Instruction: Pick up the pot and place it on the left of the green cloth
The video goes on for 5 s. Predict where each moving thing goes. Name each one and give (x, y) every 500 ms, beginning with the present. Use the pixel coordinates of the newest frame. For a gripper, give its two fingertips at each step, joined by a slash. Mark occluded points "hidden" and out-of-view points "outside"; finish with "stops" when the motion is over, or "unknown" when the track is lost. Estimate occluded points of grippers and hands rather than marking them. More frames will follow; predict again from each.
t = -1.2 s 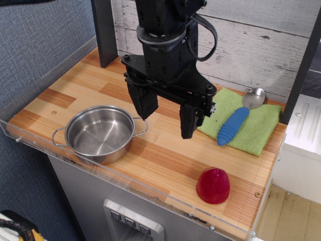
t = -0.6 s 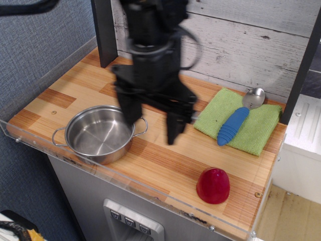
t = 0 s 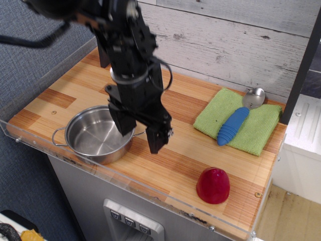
silver metal pot: (100, 135) (101, 136) (103, 136) (107, 137) (103, 136) (117, 114) (142, 92) (144, 90) (144, 86) (152, 81) (156, 84)
black robot gripper: (125, 135)/(154, 153) (123, 145)/(149, 163) (122, 152)/(139, 165) (126, 156)/(133, 162) (121, 148)/(127, 153) (134, 123)/(142, 128) (160, 98)/(167, 103) (160, 96)/(167, 100) (160, 91)/(167, 95) (169, 88)/(176, 92) (169, 88)/(186, 94)

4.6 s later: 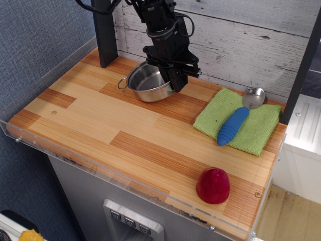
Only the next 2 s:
silver metal pot: (153, 81) (157, 85) (160, 88) stops
black robot gripper: (171, 88)/(178, 92) (169, 89)/(188, 94) (155, 78)/(187, 86) (125, 65)/(167, 77) (109, 90)/(153, 103)

